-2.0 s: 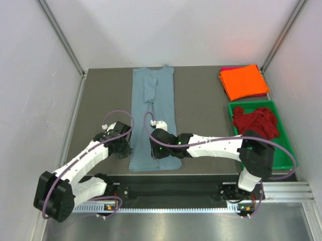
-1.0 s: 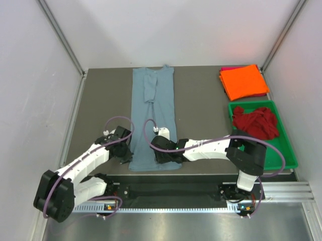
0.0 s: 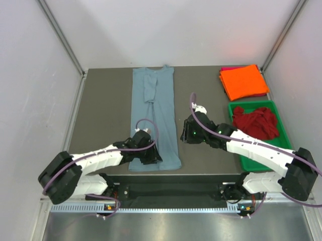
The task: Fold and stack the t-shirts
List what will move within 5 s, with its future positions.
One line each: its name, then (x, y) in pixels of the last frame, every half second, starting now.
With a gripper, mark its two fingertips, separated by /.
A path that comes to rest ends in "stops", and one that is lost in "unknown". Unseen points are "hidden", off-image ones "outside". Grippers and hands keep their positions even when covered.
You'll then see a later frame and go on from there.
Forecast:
robot's left gripper: (157, 162)/(162, 160) (161, 160)/(163, 159) (161, 160)/(161, 160) (158, 160)/(158, 160) (155, 163)/(155, 163) (152, 161)/(152, 161) (147, 163)/(149, 162) (151, 159)/(153, 159) (148, 166)/(150, 166) (151, 158)/(154, 158) (139, 150)/(145, 149)
robot's right gripper: (182, 137)/(186, 137) (181, 142)/(186, 142) (181, 147)/(186, 147) (177, 157)/(181, 157) (176, 165)/(177, 165) (174, 166)/(178, 166) (173, 166)/(176, 166) (170, 170)/(172, 170) (169, 172)/(173, 172) (170, 165)/(174, 165) (171, 169)/(174, 169)

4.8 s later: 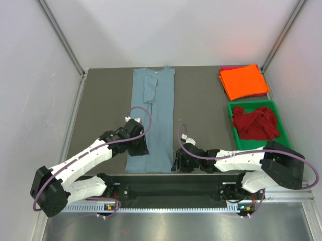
grey-blue t-shirt: (151, 121) (151, 121) (155, 122) (157, 124) (157, 124) (157, 124) (156, 114) (155, 108) (155, 104) stops
robot's left gripper: (144, 154)/(148, 153) (126, 142)/(132, 140) (128, 151)/(134, 149) (131, 172)/(136, 170) (136, 175)/(140, 173) (141, 172)/(141, 172) (141, 145)/(141, 145) (139, 119)/(139, 119) (139, 109)/(139, 109) (137, 107)/(137, 107) (137, 102)/(137, 102)
robot's right gripper: (172, 169)/(176, 169) (172, 170)/(172, 170) (180, 169)/(180, 169) (185, 171)/(185, 171) (184, 171)/(184, 171) (185, 169)/(185, 169) (179, 147)/(179, 147) (172, 120)/(172, 120) (175, 105)/(175, 105) (172, 104)/(172, 104) (171, 96)/(171, 96)

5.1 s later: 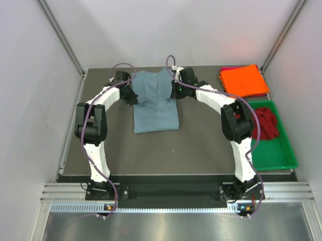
grey-blue t-shirt: (155, 101) (155, 101) (155, 101) (155, 103) (156, 106) (157, 110) stops
robot's left gripper: (137, 103)/(137, 103) (130, 101)/(133, 98) (132, 122)/(136, 120) (136, 129)/(137, 129) (136, 132)/(136, 132) (131, 140)/(133, 140) (141, 125)/(142, 124) (143, 109)/(144, 109) (137, 104)/(138, 103) (134, 113)/(141, 110) (132, 143)/(141, 137)
robot's right gripper: (171, 97)/(171, 97) (171, 94)/(176, 93) (176, 112)/(183, 111) (174, 122)/(179, 121) (178, 129)/(178, 129) (178, 137)/(181, 137) (180, 125)/(183, 125) (172, 113)/(173, 112) (176, 108)/(178, 108) (182, 116)/(190, 115) (187, 134)/(195, 138)

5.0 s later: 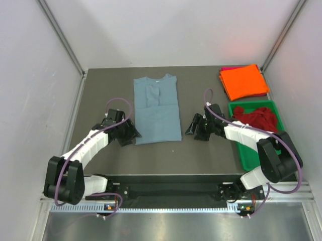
grey-blue t-shirt: (157, 110) (157, 110) (157, 110) (157, 110) (158, 114) (161, 120) (162, 122) (162, 118) (161, 113) (160, 110) (158, 108)
robot's left gripper: (133, 142)/(141, 136) (133, 149)/(140, 143) (135, 147)/(140, 142) (137, 144)/(137, 144) (136, 144)/(136, 144) (140, 152)/(140, 152) (145, 146)/(145, 146) (143, 123)/(143, 123) (138, 101)/(138, 101) (135, 99)/(135, 99) (132, 97)/(132, 97)
robot's right gripper: (186, 134)/(194, 137) (176, 137)/(183, 141) (176, 138)/(182, 142) (179, 140)/(180, 140) (184, 139)/(184, 139) (191, 144)/(191, 144) (196, 139)/(196, 139) (190, 113)/(190, 113) (180, 94)/(180, 94) (174, 87)/(174, 87) (172, 86)/(172, 86)

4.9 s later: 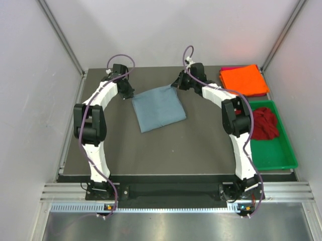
grey-blue t-shirt: (158, 108) (156, 107) (156, 107) (156, 107) (158, 108) (167, 117) stops
robot's left gripper: (132, 97)/(132, 97) (131, 98)/(131, 98) (125, 100)/(128, 98) (135, 99)/(138, 98) (131, 93)/(134, 91) (137, 126)/(142, 124) (138, 129)/(144, 127) (143, 127)/(144, 127) (143, 128)/(144, 128) (141, 129)/(144, 128) (148, 122)/(151, 120)
robot's right gripper: (172, 86)/(172, 86) (169, 83)/(172, 83) (176, 94)/(182, 94) (175, 106)/(180, 105) (178, 116)/(179, 116) (184, 132)/(185, 132) (189, 130)/(198, 131) (188, 114)/(198, 117) (187, 110)/(192, 111) (186, 107)/(192, 109) (185, 104)/(191, 106)

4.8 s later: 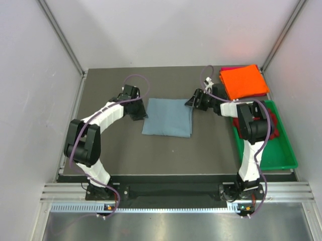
robot's left gripper: (144, 119)/(148, 117) (147, 125)/(150, 124) (146, 124)/(149, 123) (150, 101)/(154, 100) (148, 103)/(151, 101) (149, 102)/(152, 101) (147, 99)/(150, 97) (141, 104)/(145, 103) (138, 123)/(141, 122) stops
robot's right gripper: (186, 104)/(192, 106) (188, 105)/(191, 106) (187, 105)/(188, 106) (186, 99)/(191, 101) (185, 97)/(190, 100) (184, 99)/(190, 102) (188, 102)/(190, 102) (188, 99)/(194, 102) (186, 103)/(194, 104) (181, 106)/(188, 106) (185, 107)/(185, 107)

